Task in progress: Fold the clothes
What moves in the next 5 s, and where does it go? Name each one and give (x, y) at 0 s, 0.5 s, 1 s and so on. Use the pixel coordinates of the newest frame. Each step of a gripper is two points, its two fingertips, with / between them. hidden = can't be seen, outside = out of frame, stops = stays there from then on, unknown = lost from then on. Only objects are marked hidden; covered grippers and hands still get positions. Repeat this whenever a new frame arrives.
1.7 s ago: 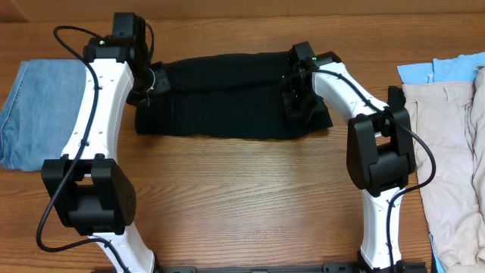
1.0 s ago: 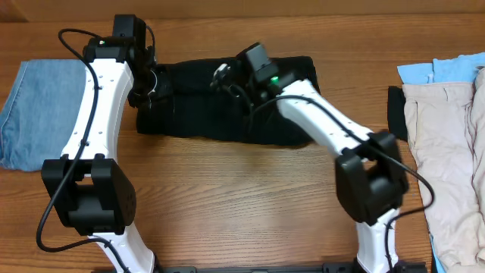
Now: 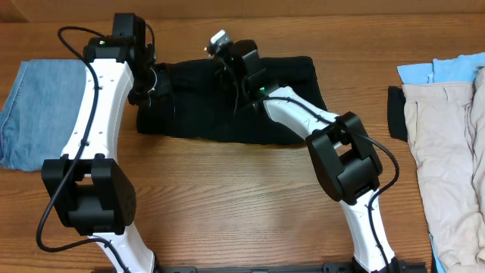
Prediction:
robot's left gripper: (165, 96)/(167, 95) (165, 94)/(167, 93) (165, 91)/(167, 90) (200, 82)/(200, 82) (193, 79)/(193, 79) (180, 72)/(180, 72) (166, 76)/(166, 76) (150, 78)/(152, 78) (111, 17)/(149, 8) stops
robot's right gripper: (218, 58)/(218, 58) (230, 84)/(230, 84) (224, 71)/(224, 71) (254, 69)/(254, 69) (277, 78)/(277, 78) (277, 76)/(277, 76) (281, 65)/(281, 65) (290, 62)/(290, 62) (305, 21)/(323, 19) (357, 74)/(388, 81) (280, 92)/(280, 92)

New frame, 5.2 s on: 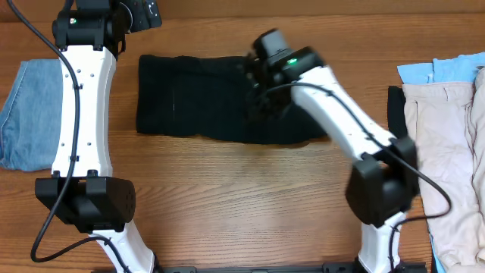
robot's right gripper: (250, 111)/(250, 111) (237, 124)/(237, 124) (232, 141)/(232, 141) (227, 121)/(227, 121) (224, 100)/(224, 100) (230, 94)/(230, 94) (231, 93)/(231, 93) (233, 74)/(233, 74) (225, 61)/(225, 61) (225, 66)/(225, 66) (266, 64)/(269, 64)

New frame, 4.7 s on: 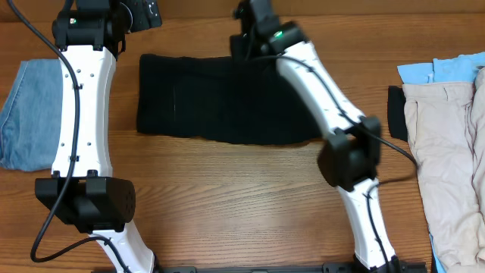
black shorts: (232, 99) (232, 99) (232, 99) (232, 99) (228, 96) (223, 92) (224, 89) (239, 92) (254, 96) stops
robot's left gripper: (109, 17)/(150, 8) (110, 28)/(152, 19) (130, 89)/(160, 80) (144, 104)/(169, 97) (158, 104)/(159, 104) (145, 81)/(145, 81) (161, 63)/(161, 63) (180, 62)/(180, 62) (225, 62)/(225, 62) (249, 76)/(250, 76) (262, 41)/(269, 42)
robot's right gripper: (240, 51)/(242, 51) (259, 79)/(261, 79) (235, 105)/(237, 105) (235, 107)/(236, 107) (234, 105)/(235, 105) (230, 96)/(230, 96) (208, 109)/(208, 109) (268, 79)/(268, 79) (309, 83)/(309, 83) (311, 91)/(311, 91) (334, 90)/(334, 90)

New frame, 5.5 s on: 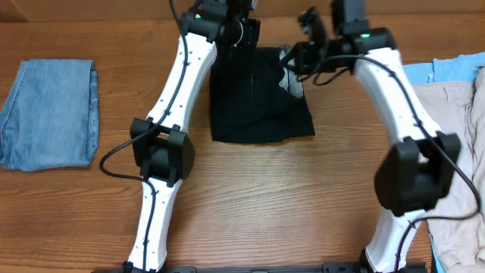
robot's left gripper: (255, 36)/(255, 36) (266, 52)/(266, 52) (272, 57)/(273, 57) (273, 58)/(274, 58) (278, 40)/(278, 40) (282, 55)/(282, 55) (284, 56)/(285, 56) (274, 31)/(275, 31) (172, 45)/(173, 44) (143, 96)/(166, 88) (203, 99)/(235, 95)
robot's right gripper: (282, 65)/(282, 65) (285, 85)/(285, 85) (283, 87)/(283, 87) (298, 122)/(299, 122) (302, 78)/(302, 78) (290, 116)/(290, 116) (290, 121)/(291, 121) (290, 121)/(291, 121) (293, 98)/(300, 98) (302, 81)/(318, 80) (293, 93)/(311, 92)

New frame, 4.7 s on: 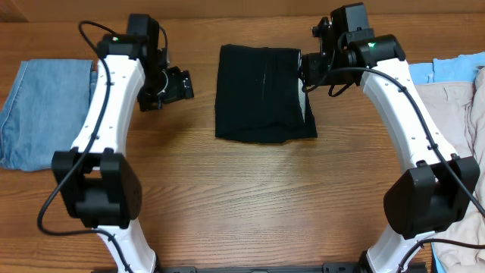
black shorts: (263, 95) (263, 95) (263, 95) (248, 86) (194, 74) (127, 67) (70, 65) (61, 83) (68, 110) (70, 116) (70, 116)
robot's left gripper: (163, 106)/(193, 96) (211, 95)/(244, 93) (218, 104)/(246, 101) (229, 103)/(230, 103) (172, 69)/(173, 69) (81, 60)/(81, 60) (42, 44)/(42, 43) (22, 73)/(23, 73) (29, 162)/(56, 132) (6, 157)/(23, 123) (10, 143)/(23, 115)
robot's right gripper: (300, 75)/(319, 74) (292, 96)/(309, 95) (290, 105)/(306, 103) (287, 96)/(308, 95) (337, 72)/(372, 81) stops

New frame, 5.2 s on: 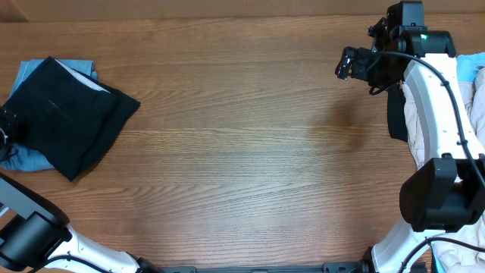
black shorts: (70, 116) (66, 116) (63, 117) stops
robot's left gripper: (10, 137)/(20, 117) (13, 111)/(14, 111) outside/(6, 92) (25, 126)/(25, 126) (39, 130)/(39, 130) (87, 86)/(87, 86) (111, 112)/(111, 112) (114, 100)/(115, 99) (54, 70)/(54, 69) (65, 89)/(65, 89) outside

